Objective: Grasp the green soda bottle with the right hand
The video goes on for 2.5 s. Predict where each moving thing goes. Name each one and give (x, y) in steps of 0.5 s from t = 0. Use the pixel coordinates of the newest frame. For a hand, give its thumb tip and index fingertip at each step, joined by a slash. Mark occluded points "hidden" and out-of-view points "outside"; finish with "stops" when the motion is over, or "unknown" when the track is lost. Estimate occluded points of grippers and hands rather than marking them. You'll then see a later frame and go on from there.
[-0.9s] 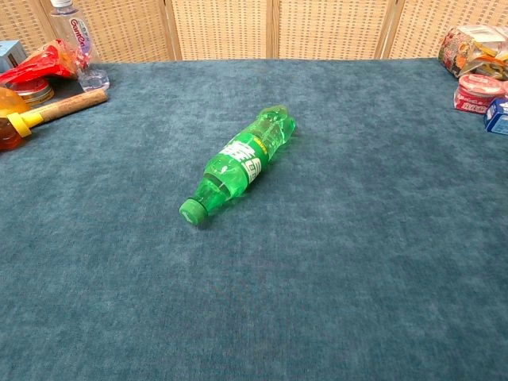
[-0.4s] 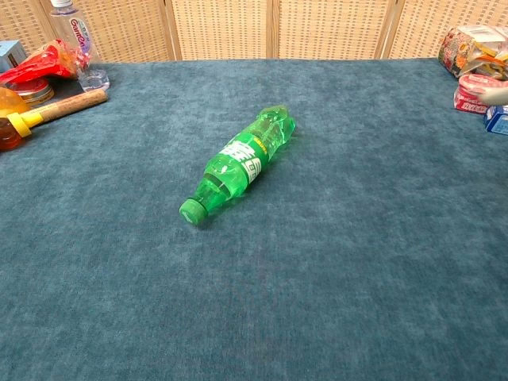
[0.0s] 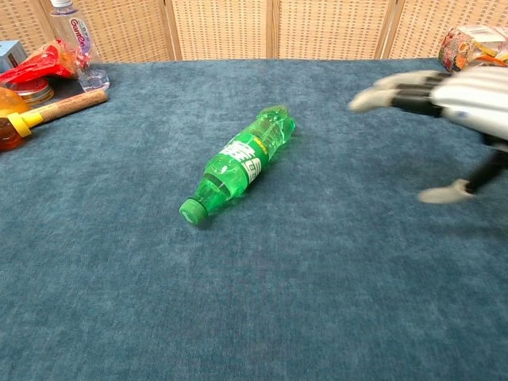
green soda bottle: (242, 161) (242, 161) (242, 161) (261, 166) (279, 143) (284, 117)
five-fingered robot hand: (419, 197)/(349, 107) (329, 175)/(259, 102) (289, 183)/(216, 126) (282, 196)/(228, 157) (287, 175)/(246, 142) (288, 150)/(248, 116)

